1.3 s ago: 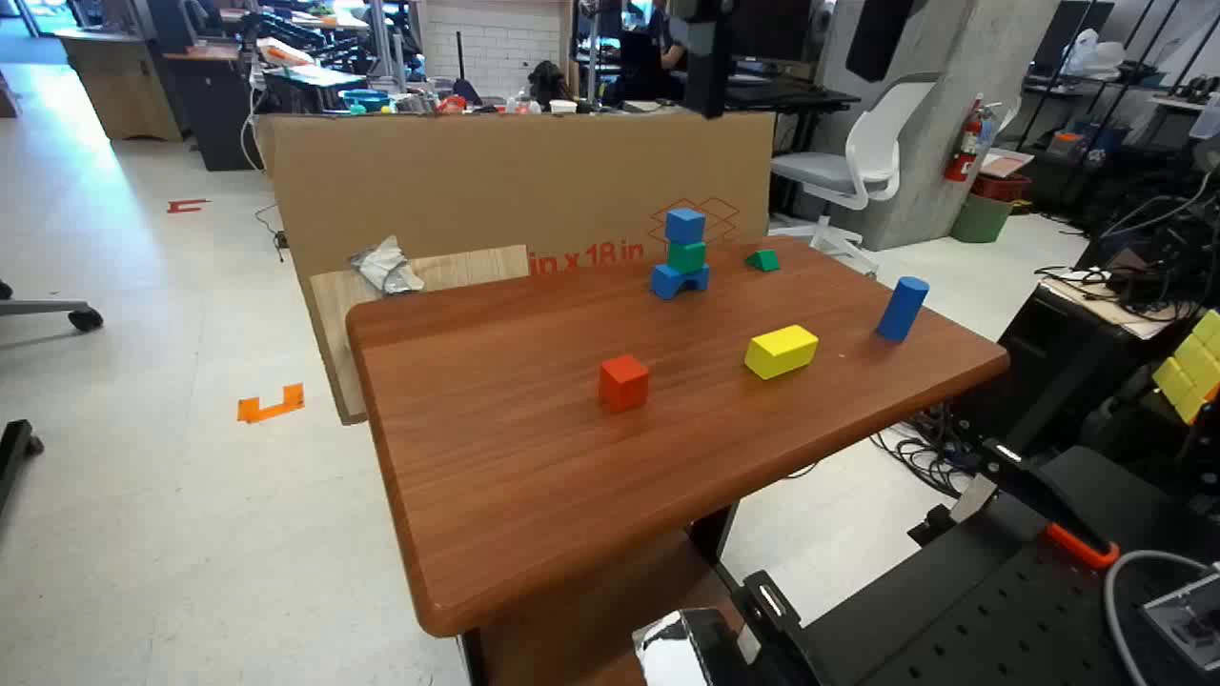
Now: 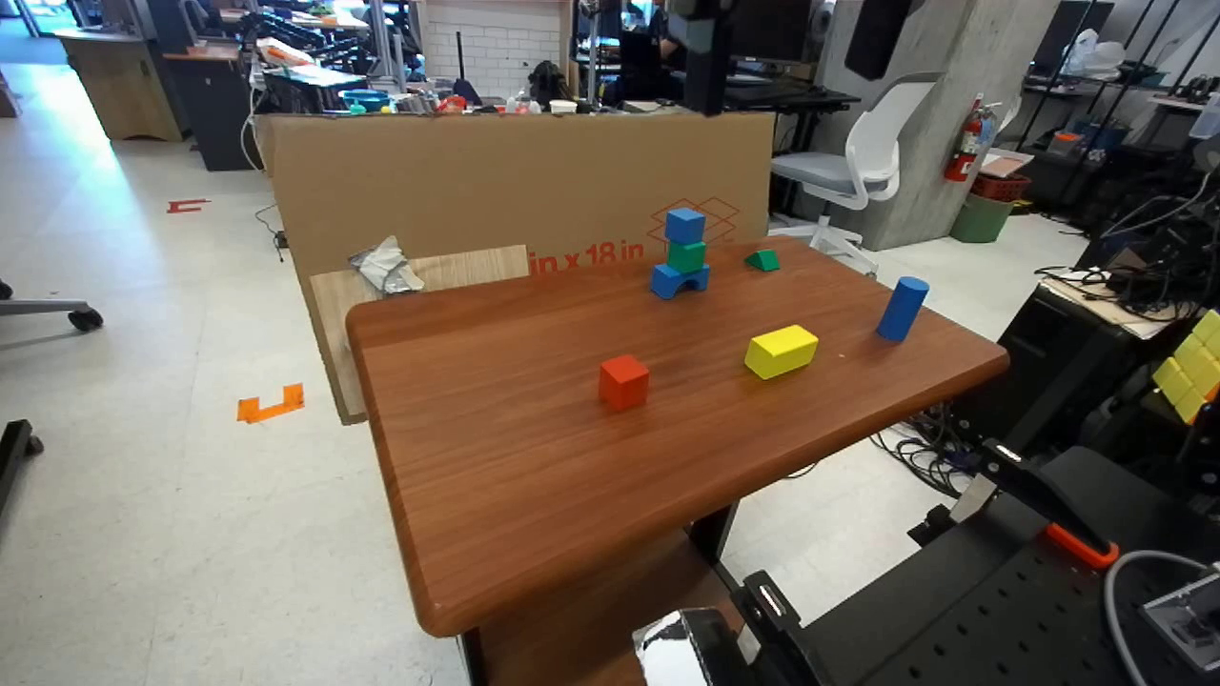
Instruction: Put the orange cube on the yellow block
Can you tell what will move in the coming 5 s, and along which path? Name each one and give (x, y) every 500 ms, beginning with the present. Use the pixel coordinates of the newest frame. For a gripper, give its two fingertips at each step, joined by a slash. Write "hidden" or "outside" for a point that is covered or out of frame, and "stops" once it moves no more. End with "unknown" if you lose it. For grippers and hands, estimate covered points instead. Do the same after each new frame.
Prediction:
orange cube: (623, 383) (623, 383) (623, 383) (623, 383) (623, 383) (623, 383) (623, 383) (623, 383) (622, 360) (665, 305) (744, 247)
gripper: (859, 66)/(712, 100) (855, 66)/(717, 89) (789, 121)/(673, 121) (714, 215)/(613, 216) (672, 286)/(580, 292) (662, 338)/(573, 353) (666, 355)/(579, 379) (646, 372)/(585, 393) (631, 371)/(598, 380) (661, 303)/(626, 309) (754, 247)/(721, 248)

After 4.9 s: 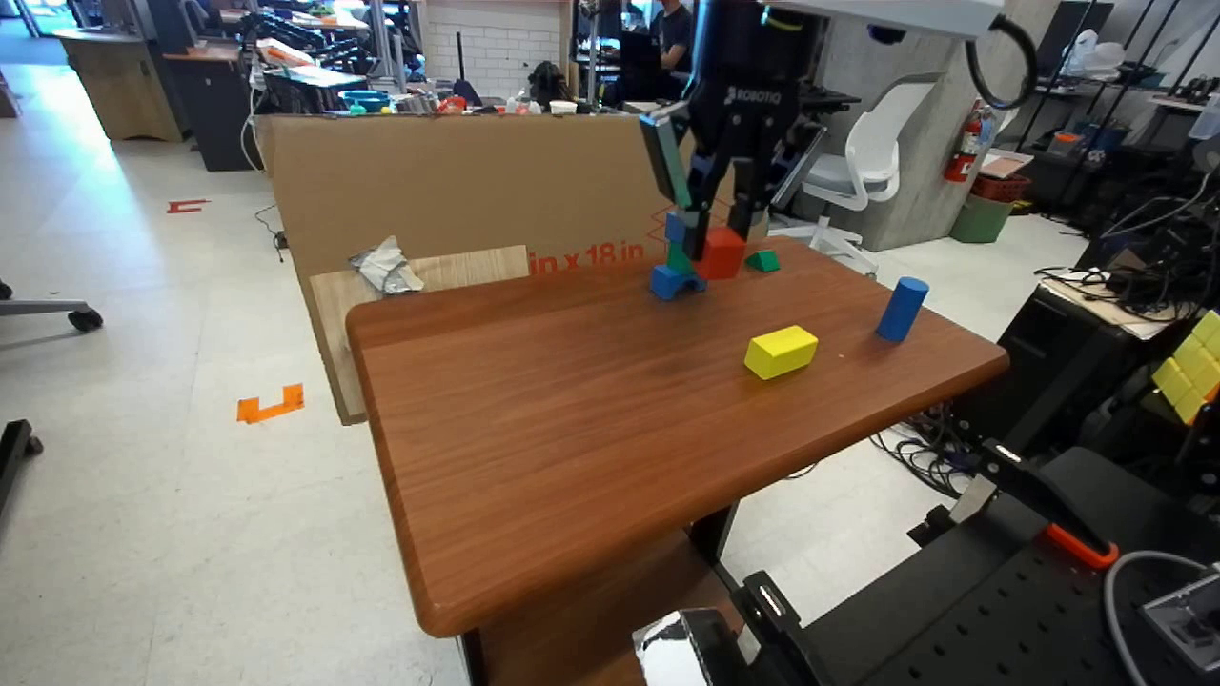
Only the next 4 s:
orange cube: (719, 253) (791, 259) (814, 278) (810, 289) (800, 300) (790, 317) stops
gripper: (730, 255)/(695, 257) (809, 257)/(776, 259) (829, 288)/(796, 292) (822, 285)/(792, 290) (812, 305)/(785, 311) (800, 321)/(774, 328) (793, 321)/(766, 328) (806, 308)/(741, 326) (780, 243)/(701, 256)

